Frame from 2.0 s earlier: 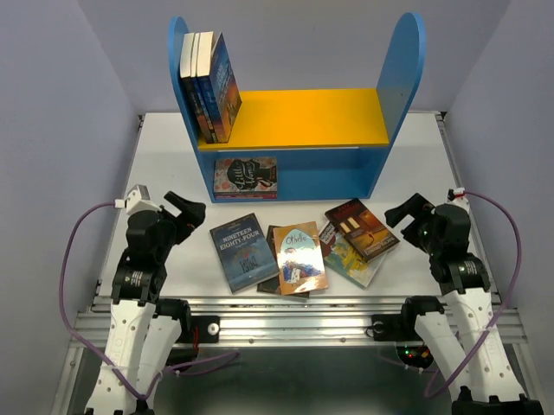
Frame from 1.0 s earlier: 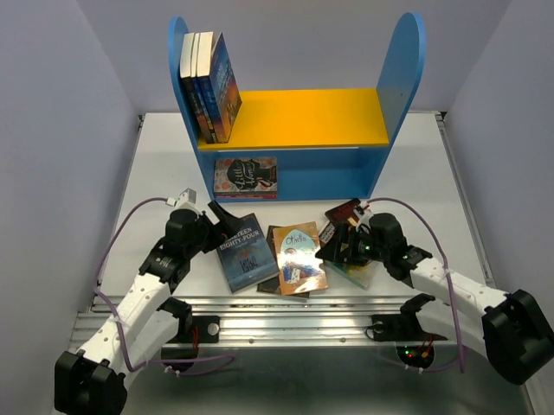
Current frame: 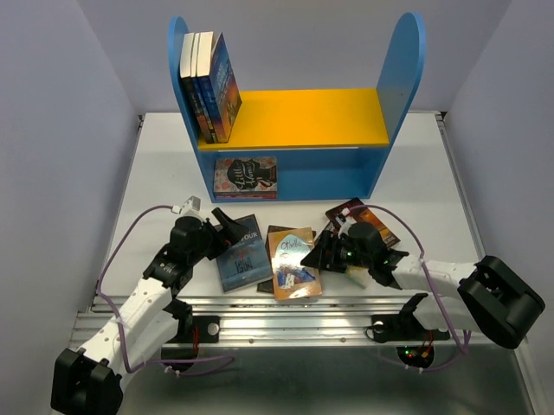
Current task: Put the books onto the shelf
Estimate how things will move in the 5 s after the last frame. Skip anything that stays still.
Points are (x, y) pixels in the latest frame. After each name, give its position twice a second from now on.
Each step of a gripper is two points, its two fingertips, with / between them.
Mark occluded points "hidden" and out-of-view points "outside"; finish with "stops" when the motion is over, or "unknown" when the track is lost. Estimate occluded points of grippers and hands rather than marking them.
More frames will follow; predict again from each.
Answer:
orange Othello book: (294, 263) (294, 264) (303, 259) (294, 251) (286, 254) (279, 252) (262, 230) (243, 208) (242, 207) (239, 207) (251, 214)
robot's left gripper: (228, 241)/(247, 228) (229, 240)/(247, 228) (236, 239)/(254, 230) (256, 238)/(269, 237) (262, 234)/(271, 237) (265, 234)/(265, 234) (238, 213)/(238, 212) (216, 203)/(216, 202) (215, 202)/(215, 202) (213, 202)/(213, 202) (214, 217)/(217, 199)
robot's right gripper: (301, 262)/(315, 265) (311, 264)/(311, 264) (317, 261)/(317, 261) (311, 244)/(311, 244) (302, 253)/(302, 253) (297, 254)/(301, 252) (302, 234)/(316, 236) (289, 234)/(299, 241) (273, 218)/(283, 227) (264, 212)/(265, 212) (274, 215)/(274, 215)

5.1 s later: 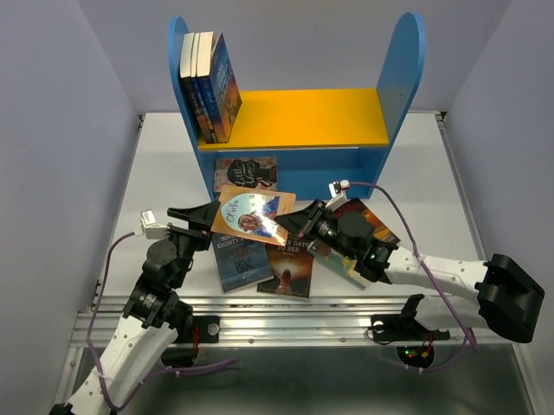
orange Othello book: (254, 215) (272, 214) (266, 206) (260, 196) (254, 185) (256, 182) (252, 177) stops
robot's left gripper: (214, 220)/(217, 202) (206, 233)/(214, 215) (202, 235)/(211, 217) (196, 236)/(206, 218) (191, 235)/(203, 217) (188, 233)/(200, 215) (190, 231)/(202, 213) (190, 231)/(203, 213) (191, 230)/(203, 212) (192, 231)/(204, 213) (196, 231)/(208, 214)
robot's right gripper: (277, 216)/(277, 216) (292, 215)/(292, 215) (289, 210)/(289, 210) (282, 197)/(282, 197) (277, 184)/(277, 184) (275, 184)/(275, 184) (272, 179)/(272, 179) (270, 179)/(270, 180) (268, 178)/(268, 178) (267, 179)/(269, 181) (268, 174)/(276, 178)

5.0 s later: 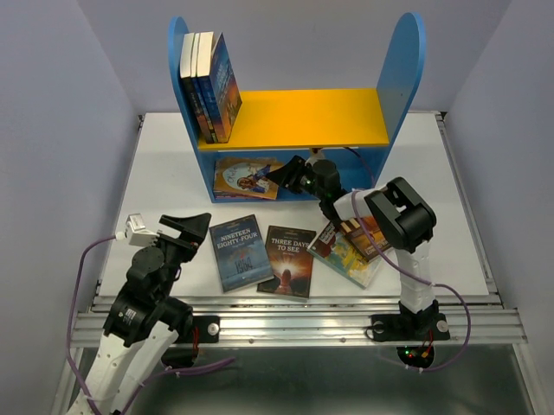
robot's left gripper: (196, 231)/(208, 214) (198, 231)/(210, 214) (201, 233)/(213, 216) (204, 233)/(216, 216) (204, 233)/(216, 216) (204, 233)/(216, 216) (205, 233)/(217, 216) (206, 234)/(218, 217) (206, 234)/(218, 217) (206, 235)/(218, 218) (212, 249)/(229, 229)
robot's right gripper: (268, 174)/(276, 178) (277, 182)/(284, 185) (280, 181)/(281, 182) (280, 177)/(280, 177) (279, 174)/(279, 174) (278, 171)/(278, 171) (276, 170)/(276, 170) (275, 170)/(276, 170) (274, 169)/(280, 172) (277, 172)/(294, 180) (269, 216)/(290, 219)

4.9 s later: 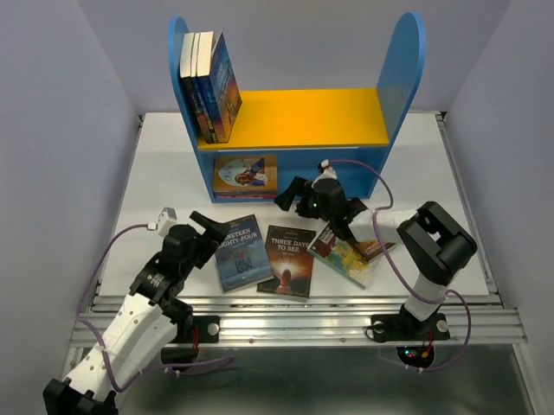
blue Nineteen Eighty-Four book: (241, 252) (241, 252) (241, 252) (240, 251) (239, 249) (239, 249) (240, 250) (245, 241) (256, 217) (259, 218) (256, 224)
robot's left gripper: (211, 247)/(228, 227) (212, 261)/(229, 241) (210, 258)/(226, 239) (212, 249)/(221, 241) (212, 249)/(220, 242) (212, 250)/(220, 242) (213, 251)/(221, 243) (214, 241)/(232, 225) (216, 221)/(233, 211) (235, 215)/(246, 217) (239, 216)/(244, 218)
robot's right gripper: (275, 201)/(295, 206) (258, 240)/(279, 239) (247, 244)/(266, 244) (240, 241)/(259, 241) (238, 238)/(256, 238) (235, 237)/(250, 237) (247, 243)/(248, 243) (249, 240)/(251, 240) (266, 214)/(268, 214) (270, 213)/(271, 212) (268, 219)/(269, 218)

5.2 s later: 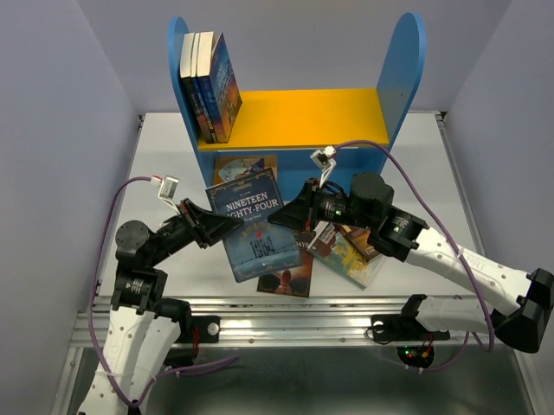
blue Nineteen Eighty-Four book: (255, 226) (234, 198) (234, 155) (260, 102) (266, 79) (250, 80) (248, 86) (237, 86) stops
robot's left gripper: (240, 217)/(242, 218) (229, 207)/(232, 208) (212, 151)/(217, 151) (252, 91)/(260, 93) (254, 72)/(263, 73) (245, 77)/(253, 78) (241, 85)/(249, 86) (230, 86)/(238, 86) (227, 89)/(234, 88) stops
robot's right gripper: (268, 219)/(269, 218) (263, 208)/(278, 202) (300, 198)/(321, 197) (305, 204)/(330, 205) (309, 206)/(335, 207) stops

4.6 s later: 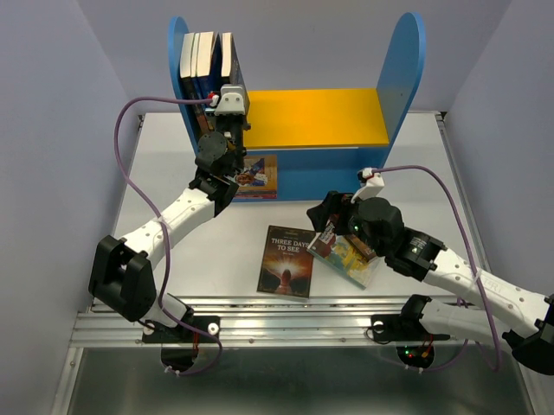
robot's left gripper: (225, 89)/(233, 89) (224, 89)/(232, 89) (219, 87)/(230, 86) (210, 80)/(225, 79) (166, 48)/(212, 43) (224, 45)/(267, 54) (271, 106)/(305, 108) (253, 119)/(285, 117) (250, 122)/(282, 118) (246, 126)/(277, 121) (242, 125)/(273, 119)

